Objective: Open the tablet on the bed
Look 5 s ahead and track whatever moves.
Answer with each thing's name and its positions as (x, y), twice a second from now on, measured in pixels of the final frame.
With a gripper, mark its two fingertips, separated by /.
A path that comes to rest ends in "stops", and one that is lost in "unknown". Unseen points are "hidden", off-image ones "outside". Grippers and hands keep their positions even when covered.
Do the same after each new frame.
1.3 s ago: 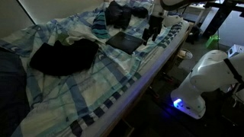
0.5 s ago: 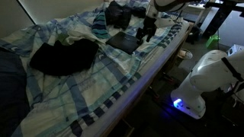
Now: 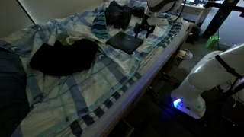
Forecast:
gripper: (145, 38)/(136, 38) (147, 39)/(136, 38) (147, 37)/(136, 36) (153, 28)/(142, 23) (151, 32)/(141, 27) (149, 38)/(140, 33) (146, 40)/(137, 36) (146, 38)/(137, 35) (145, 37)/(136, 34) (145, 35)/(136, 33) (144, 35)/(136, 34)

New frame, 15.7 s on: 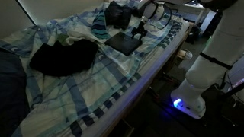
black tablet with folio cover: (123, 43) (123, 43) (122, 43) (122, 42) (122, 41) (121, 41) (120, 40) (120, 39) (119, 39) stops
gripper: (139, 39)/(132, 38) (138, 39)/(131, 38) (137, 38)/(130, 37) (136, 36)/(129, 35) (134, 33)/(127, 32) (131, 30)/(124, 29) (128, 27)/(121, 26) (126, 25)/(118, 24) (123, 28)/(116, 28) (121, 31)/(113, 32) (118, 31)/(110, 32)

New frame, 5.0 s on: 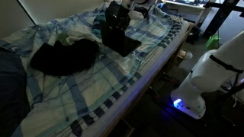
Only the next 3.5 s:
black tablet with folio cover: (118, 40) (118, 40) (118, 40) (118, 40) (117, 42) (113, 48) stops
gripper: (118, 31)/(110, 32) (119, 29)/(111, 30) (119, 29)/(111, 30) (119, 30)/(111, 31) (116, 33)/(109, 34) (112, 34)/(104, 36) stops

